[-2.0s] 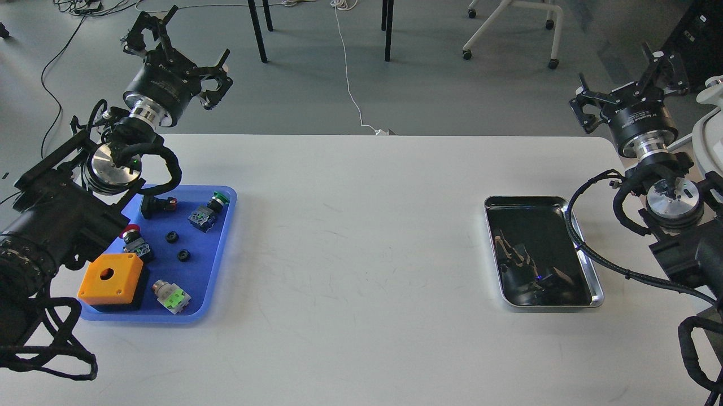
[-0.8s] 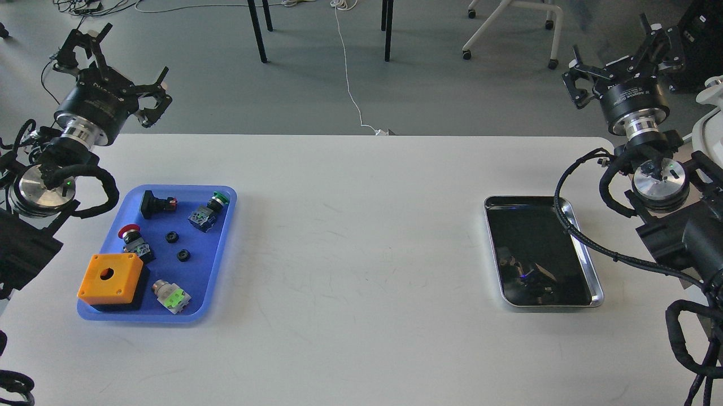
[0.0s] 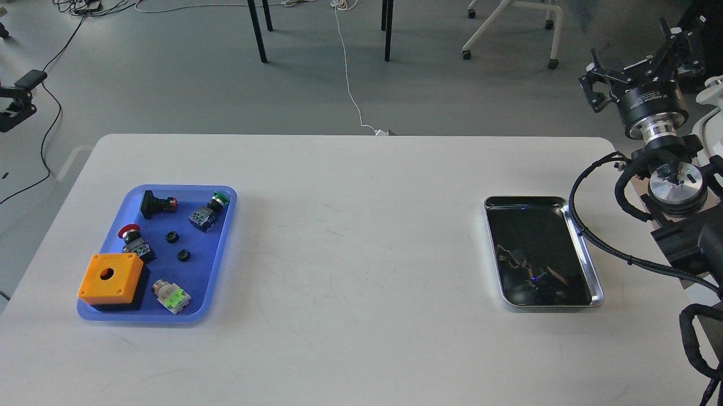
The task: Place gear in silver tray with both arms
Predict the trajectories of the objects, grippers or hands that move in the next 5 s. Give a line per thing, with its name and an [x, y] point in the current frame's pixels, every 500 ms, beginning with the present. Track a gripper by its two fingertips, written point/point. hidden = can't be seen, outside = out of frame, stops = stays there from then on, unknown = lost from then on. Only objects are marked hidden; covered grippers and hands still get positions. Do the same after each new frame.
robot's left gripper: outside/[36, 71] [38, 45]/[24, 84] [166, 158]/[130, 154] [195, 225]/[173, 208] [193, 235]/[176, 222] [184, 241]/[166, 229] [178, 241]/[163, 231] [179, 240]/[171, 235] [165, 193]/[157, 188] [215, 121]/[208, 117] [432, 165]/[426, 156]
robot's right gripper: [658, 20]/[595, 48] [658, 28]/[595, 55] [663, 31]/[600, 57] [670, 41]/[607, 65] [673, 44]/[609, 68] [673, 43]/[609, 68] [673, 43]/[610, 68] [682, 41]/[617, 66] [691, 39]/[625, 64] [706, 32]/[638, 58] outside/[664, 83]

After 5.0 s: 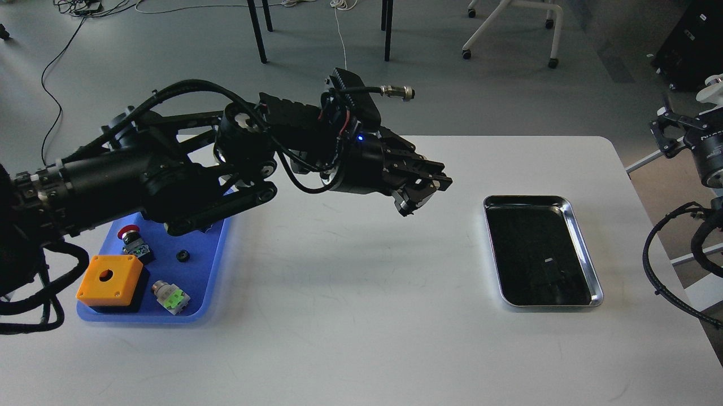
robot's left gripper: [437, 170]/[432, 161] [452, 257]/[449, 247] [424, 267]/[419, 257] [422, 277]/[415, 259] [482, 165]/[446, 161] outside/[279, 11] outside/[199, 21] outside/[163, 20] outside/[161, 30] stops
robot's right gripper: outside/[666, 86] outside/[673, 144] outside/[668, 127] outside/[668, 127] outside/[688, 86] outside/[627, 22] [424, 69]/[453, 99] [372, 249]/[405, 229] [399, 273]/[421, 255] [413, 282]/[429, 266] [412, 276]/[426, 262]

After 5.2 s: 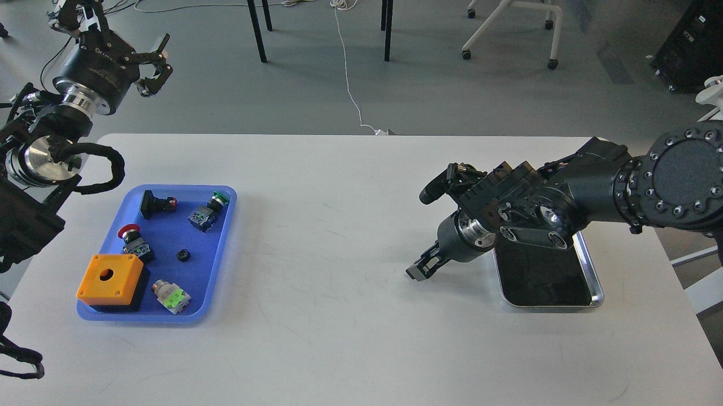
robot's left gripper: outside/[161, 35] outside/[161, 38] outside/[159, 41] outside/[150, 38] outside/[156, 38] outside/[156, 39] outside/[157, 38] [164, 8]/[201, 59] [221, 93]/[215, 132] [224, 211]/[191, 204] [190, 252]/[168, 239]
robot's right gripper: [412, 275]/[426, 262] [410, 274]/[419, 266] [412, 270]/[416, 266] [453, 242]/[456, 238] [547, 271]/[552, 267] [545, 285]/[558, 275] [511, 217]/[543, 199] [444, 100]/[475, 105] [442, 9]/[444, 49] [549, 35]/[506, 71] [571, 75]/[518, 101]

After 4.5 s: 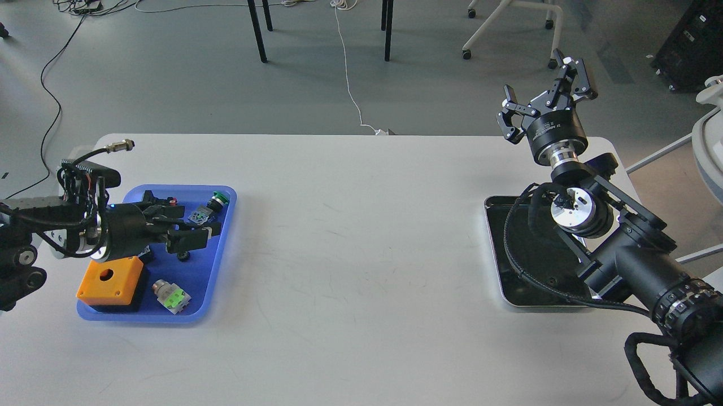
small black gear: [183, 255] [183, 255] [183, 255] [183, 254] [184, 253] hidden hidden hidden hidden [398, 244] [398, 244]
robot's left gripper: [221, 220]/[188, 209] [189, 254]/[168, 242] [191, 256]/[173, 246] [195, 260]/[183, 253] [191, 250]/[185, 247] [252, 166]/[247, 163] [401, 217]/[396, 213] [401, 246]/[394, 239] [407, 248]/[391, 232] [375, 92]/[351, 114] outside/[149, 29]
robot's right gripper: [553, 50]/[507, 82] [572, 75]/[519, 101] [577, 76]/[524, 102] [579, 76]/[526, 102] [581, 76]/[528, 101] [595, 71]/[541, 97] [649, 105]/[592, 133] [667, 125]/[610, 156] [667, 123]/[609, 153] [661, 61]/[611, 106] [495, 78]/[506, 115]

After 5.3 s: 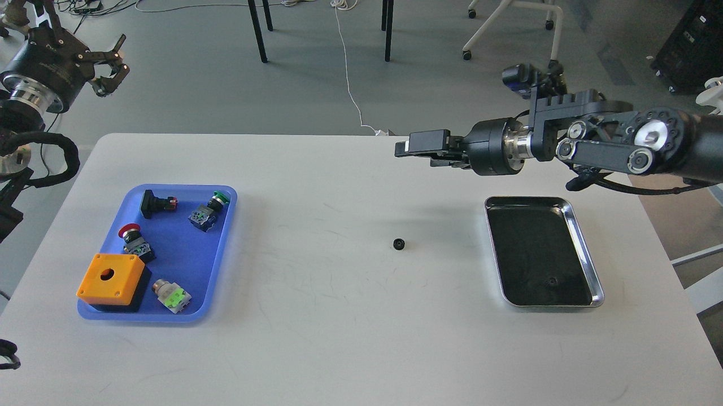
robot's left gripper: outside/[114, 36] outside/[102, 40] [40, 5]/[101, 46] [37, 5]/[98, 45] [30, 4]/[92, 44] [28, 3]/[91, 44] [29, 4]/[92, 44] [26, 2]/[89, 43] outside/[70, 38] outside/[68, 38] outside/[56, 35]
robot's right gripper: [393, 156]/[426, 164] [391, 244]/[419, 223] [398, 230]/[423, 213] [386, 241]/[412, 221] [386, 257]/[407, 236] [379, 259]/[405, 236] [383, 265]/[408, 242] [384, 262]/[403, 245] [385, 255]/[395, 245] [386, 250]/[394, 242] [377, 219]/[384, 211]

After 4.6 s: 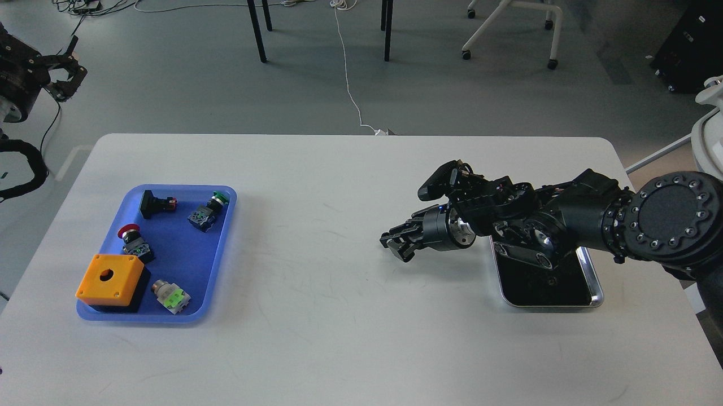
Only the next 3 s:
small black gear: [392, 239] hidden hidden hidden hidden [543, 247] [543, 247]
robot's left gripper: outside/[68, 38] outside/[51, 34] outside/[47, 31] outside/[50, 32] outside/[50, 33] outside/[51, 34] outside/[78, 14]
robot's right gripper: [385, 245]/[393, 237] [374, 214]/[381, 206] [436, 212]/[443, 204] [528, 229]/[535, 220] [540, 247]/[551, 236] [514, 197]/[545, 171] [488, 7]/[519, 20]

